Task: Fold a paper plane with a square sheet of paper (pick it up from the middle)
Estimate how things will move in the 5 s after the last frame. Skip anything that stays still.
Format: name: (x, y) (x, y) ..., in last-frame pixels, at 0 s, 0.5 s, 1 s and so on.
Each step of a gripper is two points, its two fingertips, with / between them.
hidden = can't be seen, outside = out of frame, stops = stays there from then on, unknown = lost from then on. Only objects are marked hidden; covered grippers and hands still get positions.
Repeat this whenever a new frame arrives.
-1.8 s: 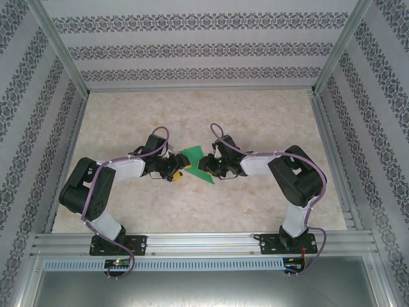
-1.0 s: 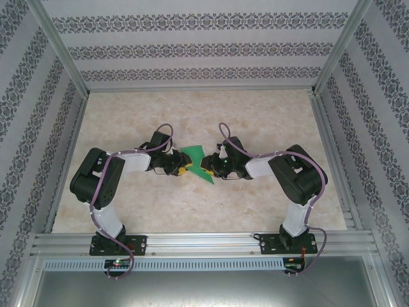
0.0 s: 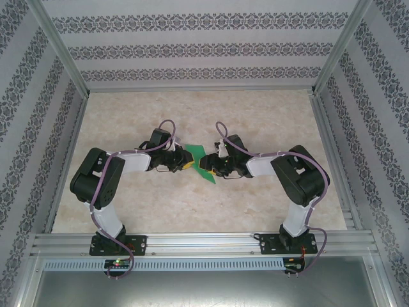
green paper plane: (199, 161) (199, 161) (199, 161) (198, 162) (197, 164) (195, 165) (194, 168) (193, 168) (193, 169) stops
robot's left gripper: (193, 163)/(195, 161) (193, 164)/(193, 164) (193, 164)/(194, 163) (193, 164)/(194, 163) (182, 157)/(187, 151) (172, 163)/(179, 155) (186, 168)/(189, 163) (189, 165)/(190, 163) stops
robot's right gripper: (200, 166)/(206, 169) (198, 163)/(208, 160) (197, 175)/(205, 165) (200, 171)/(204, 166) (202, 171)/(202, 170) (197, 170)/(197, 170) (194, 174)/(195, 173) (192, 174)/(195, 173) (195, 173)/(199, 172) (197, 175)/(197, 175) (196, 177)/(196, 177)

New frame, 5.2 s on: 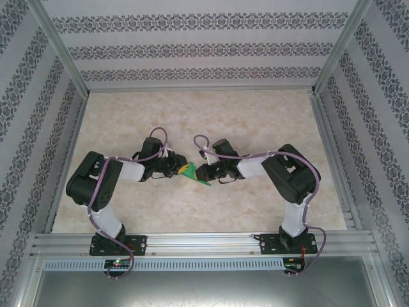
green paper plane: (190, 170) (188, 170) (186, 169) (183, 168) (179, 167) stops
robot's left gripper: (188, 166)/(190, 164) (186, 169)/(187, 167) (185, 169)/(187, 167) (183, 164)/(184, 162) (182, 168)/(183, 166) (180, 169)/(182, 168) stops
robot's right gripper: (195, 177)/(196, 177) (195, 177)/(196, 177) (195, 177)/(196, 177) (189, 174)/(189, 174) (186, 173)/(186, 173) (185, 174)/(186, 174) (189, 174)/(191, 174) (190, 177)/(193, 177) (191, 178)/(192, 178) (191, 179)/(193, 179) (194, 181)/(196, 181)

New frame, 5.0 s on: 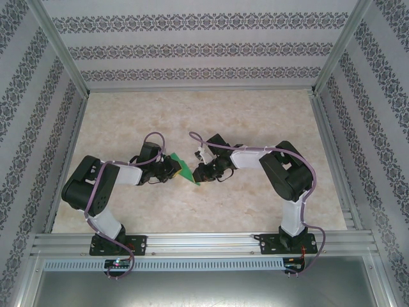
robot's right gripper: (194, 181)/(196, 181) (195, 182)/(197, 182) (192, 175)/(193, 175) (191, 181)/(192, 181) (193, 183)/(193, 183) (186, 172)/(186, 172) (188, 177)/(188, 177) (197, 186)/(197, 186) (197, 182)/(197, 182) (191, 179)/(191, 179) (191, 179)/(191, 179)

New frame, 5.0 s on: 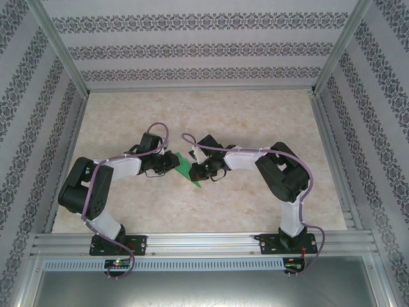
green paper plane: (181, 168) (181, 168) (181, 168) (181, 168) (181, 168) (182, 168) (183, 168) (183, 168) (183, 168) (183, 168) (192, 160)
robot's left gripper: (177, 165)/(179, 164) (181, 165)/(183, 164) (183, 165)/(184, 164) (183, 167)/(184, 167) (174, 163)/(174, 163) (157, 156)/(158, 155) (153, 159)/(162, 154) (165, 164)/(185, 160) (174, 169)/(187, 167) (174, 173)/(180, 170) (180, 157)/(181, 157)
robot's right gripper: (191, 179)/(191, 179) (188, 176)/(188, 176) (189, 171)/(189, 171) (189, 172)/(189, 172) (190, 173)/(190, 173) (189, 173)/(189, 173) (195, 157)/(206, 157) (222, 158)/(239, 160) (221, 156)/(238, 159) (221, 158)/(237, 160) (225, 156)/(240, 160)

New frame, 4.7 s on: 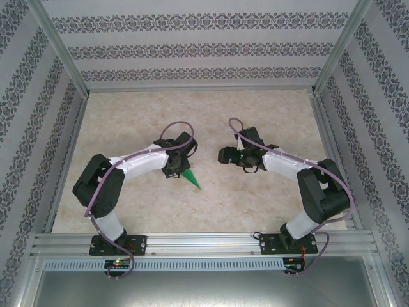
green paper plane: (183, 168) (198, 155) (205, 159) (205, 165) (206, 165) (206, 166) (207, 166) (207, 167) (208, 167) (209, 162) (210, 144)
robot's left gripper: (177, 170)/(178, 170) (187, 146)/(187, 146) (200, 161)/(200, 161) (195, 167)/(196, 167) (198, 164)/(199, 164) (199, 164)/(199, 164) (199, 164)/(200, 164) (191, 161)/(197, 157) (163, 165)/(180, 155) (158, 167)/(175, 156) (157, 167)/(175, 157)
robot's right gripper: (221, 158)/(237, 160) (229, 155)/(245, 159) (228, 153)/(242, 157) (211, 156)/(220, 156) (205, 170)/(212, 169) (205, 173)/(213, 172) (206, 174)/(213, 173) (212, 173)/(213, 173) (211, 175)/(214, 174) (212, 173)/(214, 173) (212, 149)/(213, 149)

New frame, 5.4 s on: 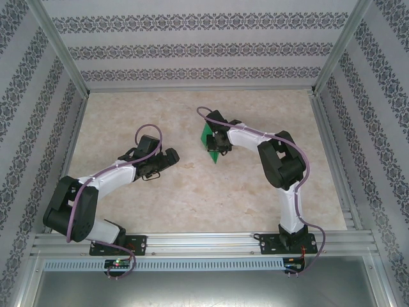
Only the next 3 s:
robot's left gripper: (157, 168)/(175, 158) (156, 166)/(175, 156) (137, 145)/(159, 137) (96, 160)/(118, 149) (113, 152)/(135, 149) (121, 148)/(142, 147) (121, 143)/(143, 143)
robot's right gripper: (214, 148)/(215, 148) (212, 148)/(216, 148) (216, 123)/(232, 125) (273, 133)/(296, 139) (271, 139)/(294, 142) (266, 139)/(288, 140) (266, 139)/(288, 140)

